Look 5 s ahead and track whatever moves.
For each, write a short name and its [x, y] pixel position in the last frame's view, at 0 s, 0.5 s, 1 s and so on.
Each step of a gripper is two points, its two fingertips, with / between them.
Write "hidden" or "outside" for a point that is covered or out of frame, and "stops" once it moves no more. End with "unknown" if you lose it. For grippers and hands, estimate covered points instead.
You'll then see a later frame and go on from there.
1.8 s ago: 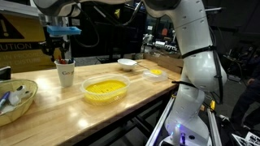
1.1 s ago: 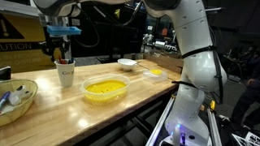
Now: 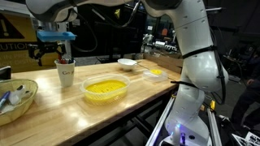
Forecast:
gripper: [60, 61]/[41, 65] [60, 61]/[42, 65] [61, 61]/[43, 65] [62, 61]/[44, 64] [63, 61]/[45, 64] [65, 61]/[47, 64] [65, 61]/[47, 65] [65, 60]/[47, 63] [65, 59]/[47, 62] [66, 57]/[48, 60] [67, 59]/[49, 61]

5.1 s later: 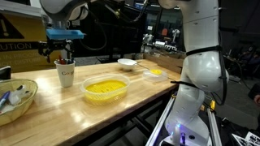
red-capped pen: [63, 69] [63, 69] [63, 69] [64, 69] [66, 69] [67, 68] [68, 66] [68, 60] [67, 50] [69, 46] [71, 41]
gripper: [68, 59]/[50, 62] [70, 59]/[51, 61] [70, 56]/[51, 58] [66, 58]/[58, 59] [64, 58]/[62, 59] [64, 57]/[62, 57] [66, 54]/[63, 54] [67, 50]/[65, 50] [64, 37]/[62, 36] [66, 25]/[64, 24] [70, 23]/[68, 22]

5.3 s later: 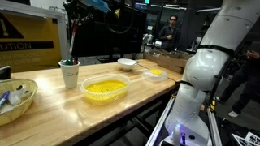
red-capped pen: [73, 38] [76, 39] [81, 40] [87, 42] [90, 45] [89, 44] [86, 42] [78, 38] [69, 35] [58, 38] [51, 41]
gripper: [75, 28]/[73, 27] [78, 31]/[76, 30] [84, 31]/[82, 30] [91, 34]/[89, 33] [94, 38]/[92, 37] [95, 39]/[93, 39] [90, 34]/[89, 33] [83, 26]/[80, 25] [71, 22]/[68, 21] [57, 24]/[55, 23] [48, 27]/[45, 26]

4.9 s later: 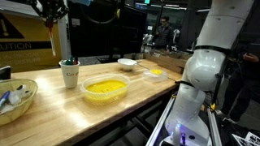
red-capped pen: [52, 41] [49, 43] [43, 46] [35, 48] [27, 50] [19, 51] [16, 53] [14, 56] [11, 92] stops
gripper: [50, 26]/[47, 26] [44, 27]/[41, 28] [37, 30]/[34, 30] [25, 29]/[22, 30] [17, 34]/[14, 35] [8, 35]/[4, 36] [4, 36]/[1, 37] [0, 37]/outside [4, 36]/outside [11, 30]/outside [28, 29]/[1, 33]

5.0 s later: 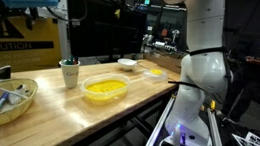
gripper: [28, 29]/[1, 33] [39, 34]/[12, 35] [52, 41]/[26, 39] [68, 46]/[46, 44] [75, 48]/[54, 46] [77, 53]/[58, 50] [81, 57]/[62, 54] [82, 59]/[64, 56] [82, 58]/[64, 56] [83, 58]/[65, 55] [80, 59]/[67, 58]

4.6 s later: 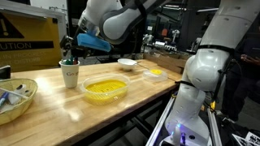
gray marker with black cap: [73, 70] [73, 70] [73, 70] [72, 69] [70, 66] [69, 62] [70, 57] [71, 52] [73, 48] [73, 45] [64, 43]
gripper: [83, 58]/[65, 55] [79, 60]/[68, 58] [74, 59]/[72, 59] [74, 59]/[72, 59] [73, 57]/[70, 57] [71, 52]/[69, 51] [73, 46]/[70, 46] [74, 42]/[72, 42] [77, 37]/[74, 37] [78, 34]/[75, 34] [66, 30]/[63, 29]

